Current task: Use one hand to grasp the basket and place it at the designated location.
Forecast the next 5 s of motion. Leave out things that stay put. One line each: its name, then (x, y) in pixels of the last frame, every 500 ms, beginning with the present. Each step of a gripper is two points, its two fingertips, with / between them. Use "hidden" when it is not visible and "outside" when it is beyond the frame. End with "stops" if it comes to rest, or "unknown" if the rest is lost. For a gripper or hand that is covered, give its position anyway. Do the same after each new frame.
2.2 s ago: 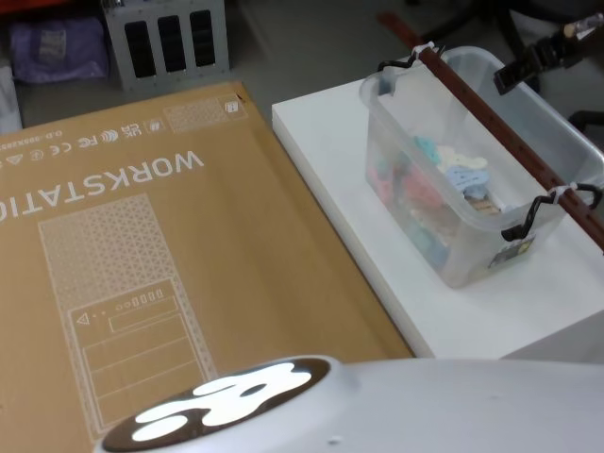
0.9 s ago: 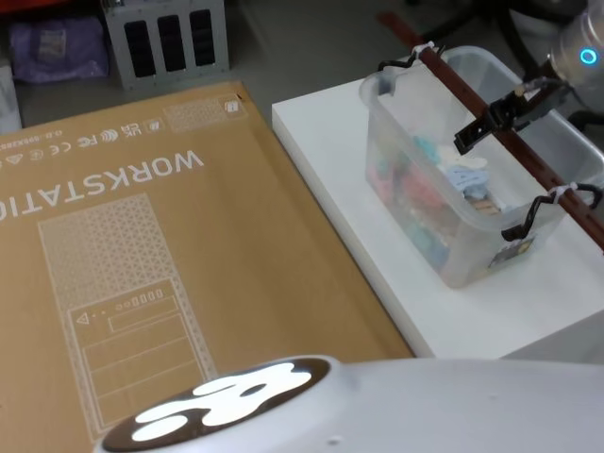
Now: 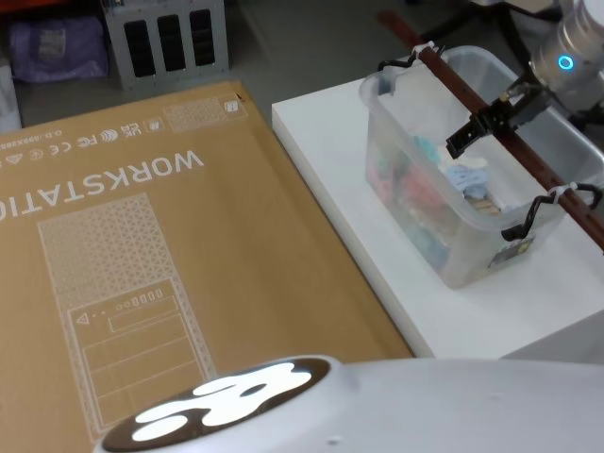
clear plastic basket with brown handle: (477, 165) (477, 167) (478, 169) (478, 169) (478, 169) (478, 169) (479, 166) (481, 145) (481, 113) (482, 79) (480, 57)
black robot gripper: (452, 153)/(499, 138) (442, 144)/(490, 131) (443, 149)/(489, 134) (446, 149)/(487, 134) (459, 144)/(480, 135) (466, 141)/(475, 137) (468, 137)/(477, 133) (472, 120)/(481, 116) (471, 89)/(479, 85) (471, 52)/(480, 48) (470, 24)/(478, 20)

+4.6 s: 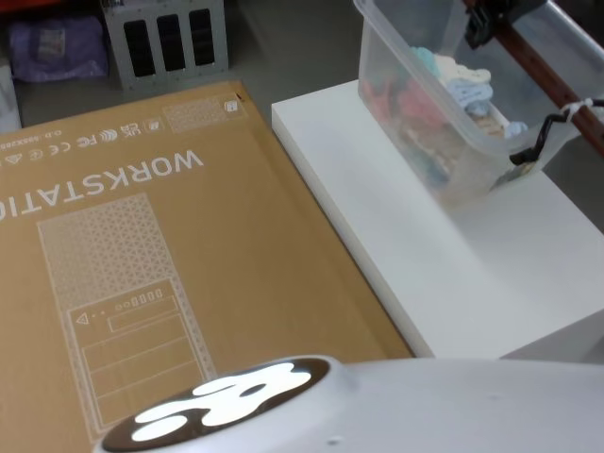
clear plastic basket with brown handle: (482, 73) (479, 53) (452, 59) (420, 67) (375, 81) (328, 97) (280, 119) (247, 155) (230, 176) (215, 195) (194, 219)
black robot gripper: (472, 44)/(480, 41) (469, 19)/(478, 15) (445, 25)/(453, 20) (416, 32)/(424, 27) (370, 48)/(376, 42) (326, 69)/(330, 62) (276, 98)/(279, 90) (246, 135)/(248, 126) (227, 155)/(229, 146) (211, 173)/(212, 165) (193, 199)/(194, 190)

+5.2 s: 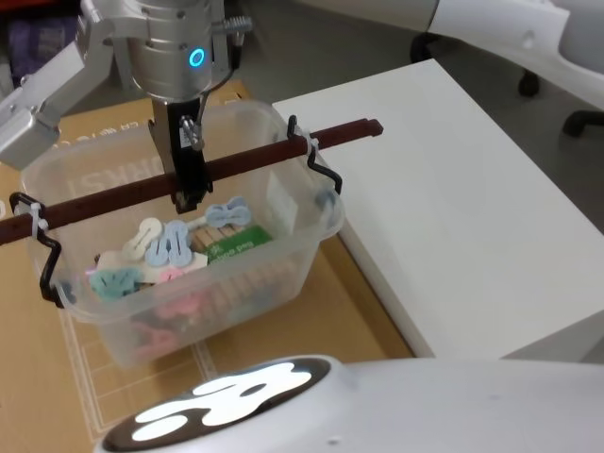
clear plastic basket with brown handle: (186, 229) (200, 236) (211, 232) (210, 236) (214, 241) stops
black robot gripper: (186, 210)/(187, 200) (198, 217)/(199, 207) (206, 212)/(206, 203) (207, 215)/(207, 206) (208, 229)/(208, 220) (209, 235)/(209, 224) (211, 243)/(207, 221) (214, 254)/(204, 214) (216, 257)/(202, 207) (220, 248)/(202, 199) (223, 239)/(202, 192)

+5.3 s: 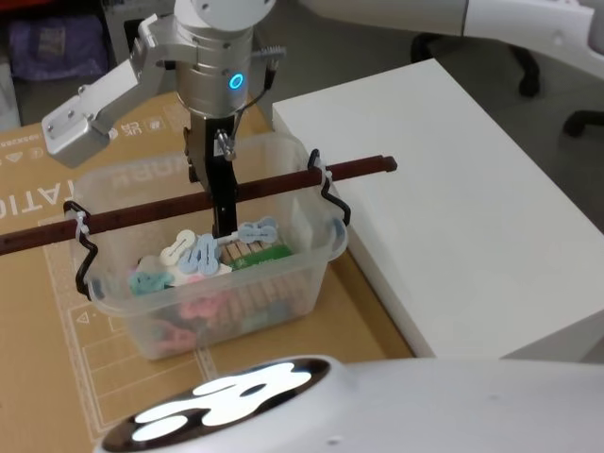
black robot gripper: (225, 234)/(202, 188) (218, 208)/(196, 158) (212, 182)/(191, 129) (216, 162)/(195, 106) (220, 152)/(199, 94) (218, 162)/(197, 105) (216, 180)/(195, 124) (210, 202)/(190, 149) (208, 225)/(190, 175) (219, 234)/(201, 186) (227, 241)/(210, 194)

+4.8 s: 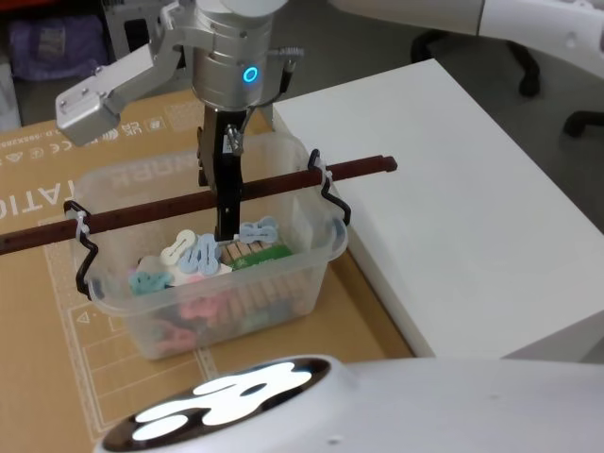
clear plastic basket with brown handle: (211, 242) (213, 241) (214, 241) (214, 241) (214, 241) (214, 241) (213, 224) (208, 192) (197, 137) (216, 77) (256, 45)
black robot gripper: (226, 239)/(209, 192) (230, 245)/(212, 198) (233, 249)/(215, 203) (231, 246)/(215, 202) (226, 235)/(219, 211) (225, 228)/(222, 219) (222, 211)/(220, 202) (215, 178)/(214, 170) (205, 124)/(206, 115) (224, 63)/(227, 55) (261, 19)/(266, 11)

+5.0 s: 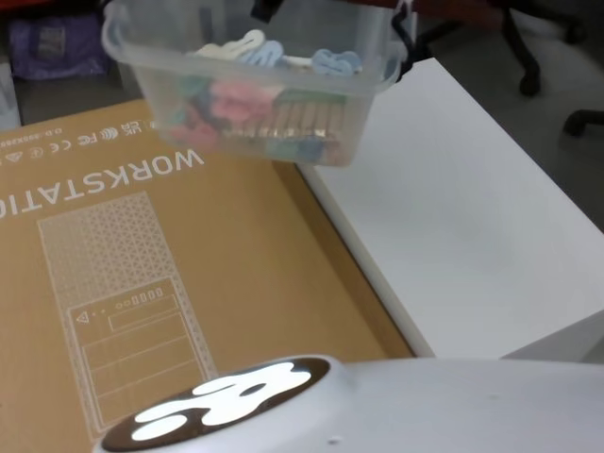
clear plastic basket with brown handle: (256, 45) (311, 42) (375, 45) (422, 66) (463, 98) (477, 127) (475, 146) (473, 149) (473, 149) (471, 150) (468, 151)
black robot gripper: (261, 19)/(266, 11) (311, 7)/(317, 1) (367, 11)/(375, 6) (406, 32)/(414, 27) (448, 63)/(457, 58) (464, 94)/(472, 89) (462, 119)/(471, 115) (459, 126)/(468, 121) (448, 128)/(484, 118) (441, 133)/(488, 117) (437, 136)/(484, 121)

